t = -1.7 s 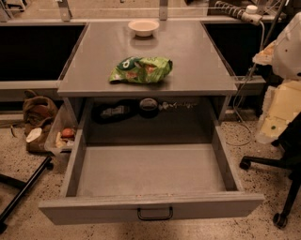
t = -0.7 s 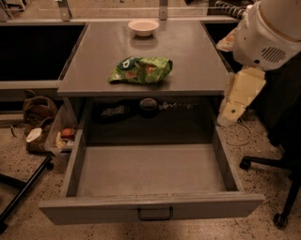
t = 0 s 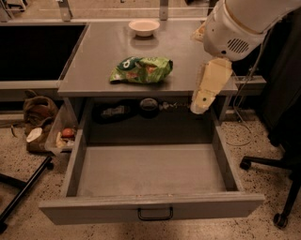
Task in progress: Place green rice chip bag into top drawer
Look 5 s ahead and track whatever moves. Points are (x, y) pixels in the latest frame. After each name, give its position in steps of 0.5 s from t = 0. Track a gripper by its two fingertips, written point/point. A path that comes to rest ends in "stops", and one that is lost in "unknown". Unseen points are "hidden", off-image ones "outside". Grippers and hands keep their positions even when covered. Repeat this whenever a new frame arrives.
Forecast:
robot gripper: (197, 111)/(192, 37) (161, 98)/(166, 34) (131, 86)/(142, 32) (113, 78)/(126, 31) (117, 78)/(130, 34) (122, 78)/(136, 37) (127, 77)/(141, 39) (130, 79)/(145, 44) (132, 82)/(145, 50) (133, 85)/(145, 54) (136, 83)/(144, 63)

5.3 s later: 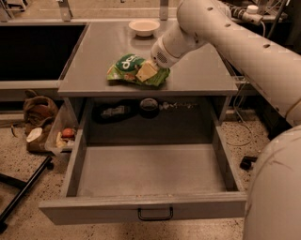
green rice chip bag: (138, 71) (147, 66) (165, 70) (175, 99) (173, 125) (170, 127) (164, 135) (153, 153) (147, 172) (145, 174) (145, 174)
robot gripper: (138, 80)/(142, 70) (147, 71)/(151, 64) (165, 75)/(168, 68) (177, 102)/(179, 95) (174, 128)/(175, 121) (172, 131)/(173, 124) (166, 140)/(167, 133) (155, 158)/(156, 151) (149, 176)/(150, 170) (146, 180)/(148, 173) (147, 180)/(149, 173)

